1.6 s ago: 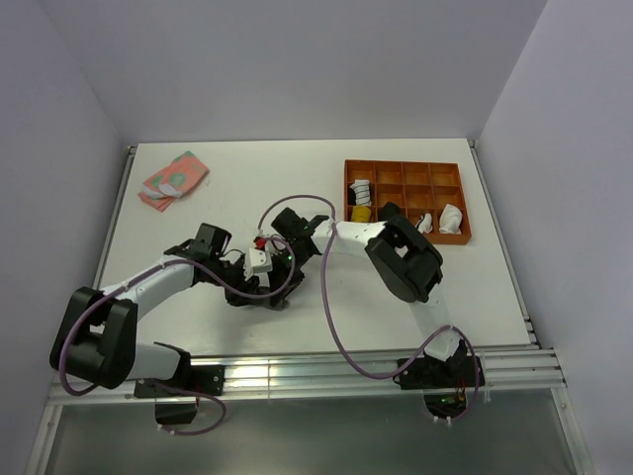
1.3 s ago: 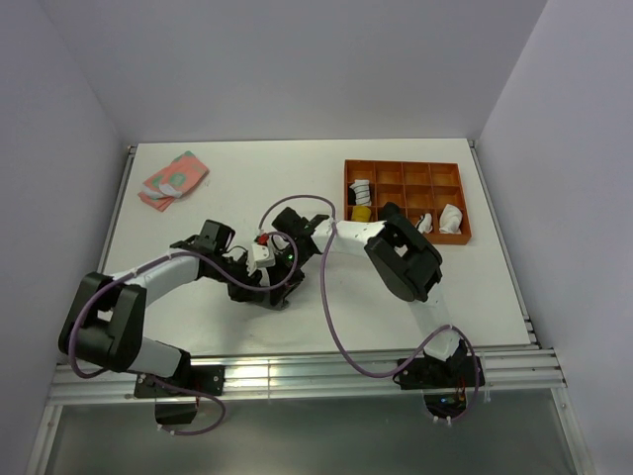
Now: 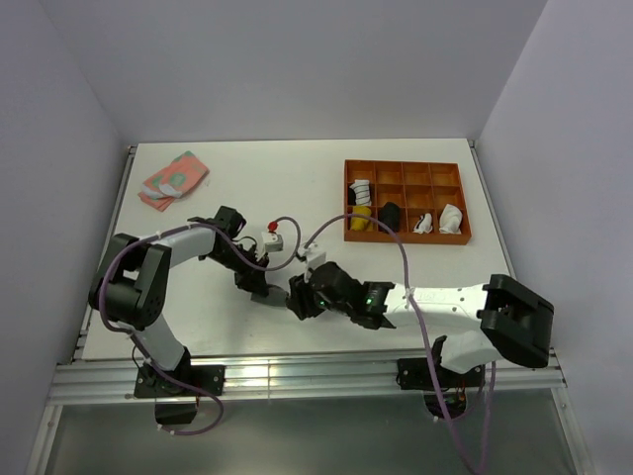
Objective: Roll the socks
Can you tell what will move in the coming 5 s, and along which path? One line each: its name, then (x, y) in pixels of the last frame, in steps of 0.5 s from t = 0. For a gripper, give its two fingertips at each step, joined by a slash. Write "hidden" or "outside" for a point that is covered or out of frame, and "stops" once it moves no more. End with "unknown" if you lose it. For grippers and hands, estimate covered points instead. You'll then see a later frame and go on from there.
robot's left gripper: (267, 293)/(268, 294) (268, 294)/(268, 295) (268, 298)/(268, 298) (267, 299)/(267, 300) (267, 299)/(267, 299) (266, 296)/(267, 296) (268, 281)/(268, 282) (256, 241)/(256, 241) (237, 223)/(237, 224) (228, 223)/(229, 224) (227, 221)/(228, 221)
robot's right gripper: (288, 303)/(300, 295) (271, 306)/(282, 291) (272, 308)/(280, 292) (271, 315)/(278, 298) (272, 310)/(279, 294) (271, 308)/(276, 297) (270, 304)/(275, 297) (272, 300)/(277, 294) (289, 285)/(296, 280) (330, 210)/(338, 209) (397, 174)/(404, 174)

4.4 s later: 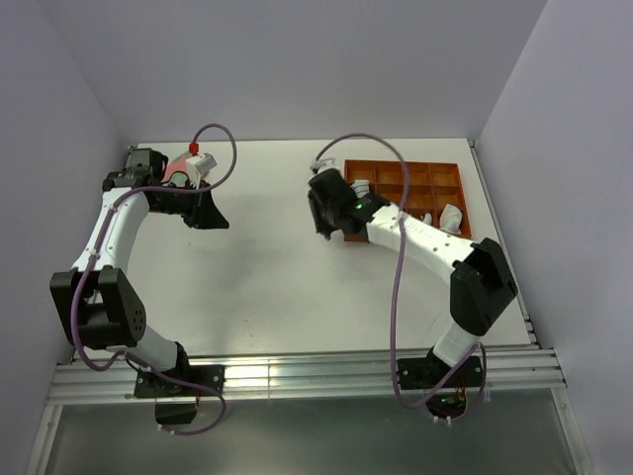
robot's right gripper: (319, 222)/(327, 221) (393, 173)/(400, 173) (397, 187)/(404, 186) (391, 197)/(398, 196) (382, 203)/(388, 202) (379, 207)/(385, 208) (378, 208)/(385, 209) (377, 209)/(388, 210) (372, 209)/(391, 212) (371, 204)/(390, 207) (373, 182)/(395, 186)

